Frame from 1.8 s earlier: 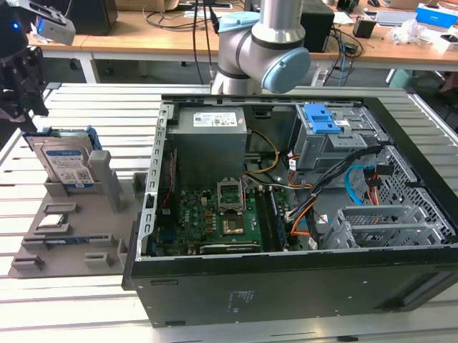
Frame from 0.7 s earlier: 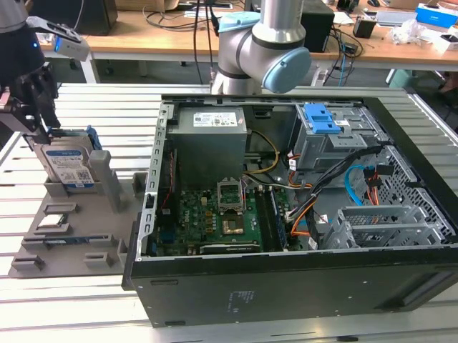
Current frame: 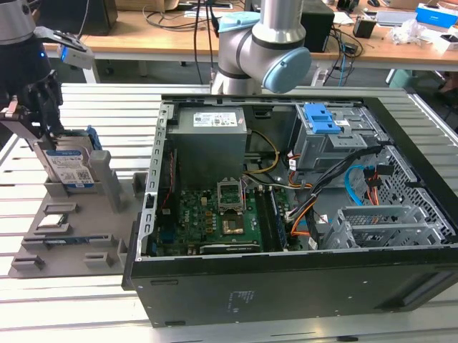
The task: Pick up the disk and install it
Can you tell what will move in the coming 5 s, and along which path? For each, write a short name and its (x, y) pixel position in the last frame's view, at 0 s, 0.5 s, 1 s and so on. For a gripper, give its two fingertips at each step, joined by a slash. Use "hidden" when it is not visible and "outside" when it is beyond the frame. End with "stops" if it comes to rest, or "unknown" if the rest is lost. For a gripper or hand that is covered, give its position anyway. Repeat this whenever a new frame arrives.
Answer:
hard disk in blue caddy: (69, 161) (69, 161) (69, 161) (69, 161) (69, 160) (69, 160) (69, 160) (68, 156) (65, 151) (61, 141) (59, 136)
black robot gripper: (49, 149)/(59, 134) (52, 154)/(61, 141) (55, 158)/(61, 147) (55, 158)/(60, 149) (55, 158)/(60, 149) (56, 157)/(60, 149) (55, 157)/(60, 148) (53, 153)/(58, 144) (50, 147)/(54, 139) (45, 137)/(50, 128) (42, 131)/(47, 122)

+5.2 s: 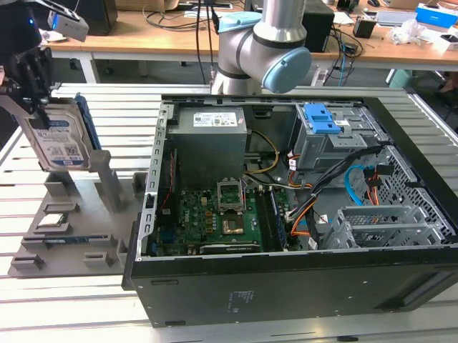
hard disk in blue caddy: (59, 134) (57, 130) (54, 123) (52, 117) (49, 111) (47, 106) (46, 101) (43, 94) (41, 87) (37, 76) (35, 69)
black robot gripper: (41, 129)/(46, 120) (38, 124)/(43, 116) (35, 117)/(41, 109) (31, 110)/(37, 101) (28, 103)/(34, 95) (26, 98)/(32, 90) (23, 92)/(29, 84) (19, 85)/(26, 76) (16, 78)/(23, 69) (11, 66)/(18, 58) (8, 59)/(16, 51)

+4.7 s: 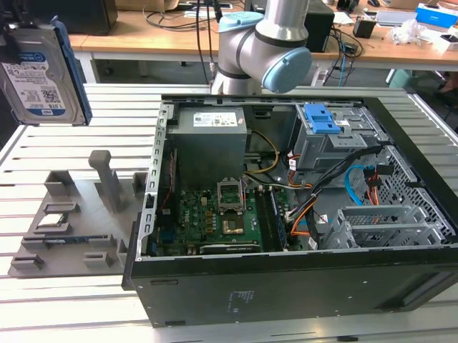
hard disk in blue caddy: (37, 74) (34, 66) (32, 60) (30, 55) (29, 50) (28, 46) (26, 40) (25, 37) (27, 35) (37, 35) (46, 36)
black robot gripper: (10, 64)/(17, 55) (7, 56)/(14, 48) (5, 49)/(12, 41) (3, 43)/(10, 35) (1, 38)/(8, 31) (0, 33)/(7, 26) (0, 26)/(5, 20) (0, 23)/(4, 17) (2, 21)/(5, 15) (12, 21)/(16, 15) (21, 21)/(26, 15)

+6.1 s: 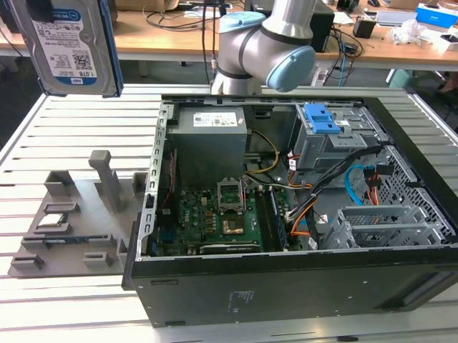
hard disk in blue caddy: (67, 36) (80, 37) (92, 37) (105, 37) (117, 37) (127, 37) (136, 37) (154, 38) (165, 38) (175, 39) (185, 39)
black robot gripper: (43, 21)/(50, 14) (57, 22)/(63, 15) (71, 22)/(77, 15) (85, 23)/(90, 15) (99, 23)/(104, 16) (109, 23)/(113, 16) (119, 23)/(123, 16) (138, 24)/(142, 17) (150, 24)/(153, 17) (160, 25)/(162, 18) (172, 25)/(174, 18)

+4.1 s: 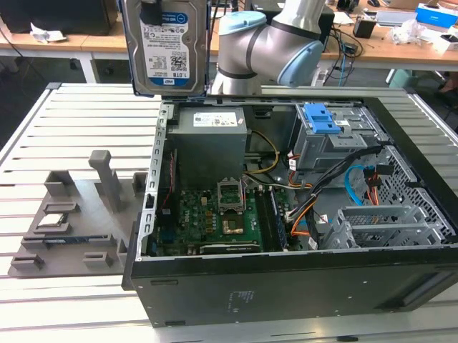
hard disk in blue caddy: (167, 39) (176, 39) (188, 39) (200, 39) (211, 40) (222, 40) (233, 40) (243, 41) (252, 41) (260, 41) (269, 41)
black robot gripper: (152, 24)/(155, 17) (162, 25)/(164, 18) (174, 25)/(176, 18) (188, 25)/(190, 18) (199, 25)/(200, 18) (211, 26)/(211, 19) (222, 26)/(222, 19) (233, 26)/(233, 19) (243, 27)/(242, 20) (253, 27)/(252, 20) (263, 28)/(261, 21)

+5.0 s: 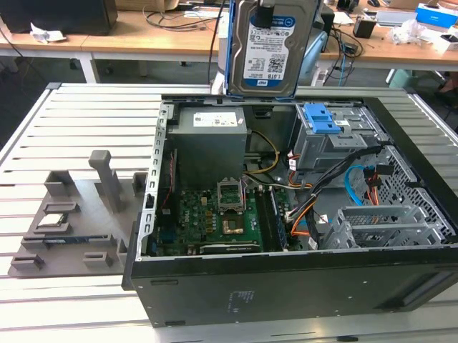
hard disk in blue caddy: (269, 41) (271, 44) (274, 46) (276, 49) (278, 51) (281, 56) (285, 63) (288, 67) (289, 70) (291, 75) (293, 78)
black robot gripper: (263, 28)/(261, 21) (265, 30)/(263, 23) (267, 33)/(265, 26) (269, 36)/(268, 28) (272, 38)/(270, 30) (274, 44)/(272, 36) (277, 51)/(275, 42) (280, 57)/(278, 48) (281, 60)/(279, 51) (283, 65)/(281, 56) (285, 69)/(282, 59)

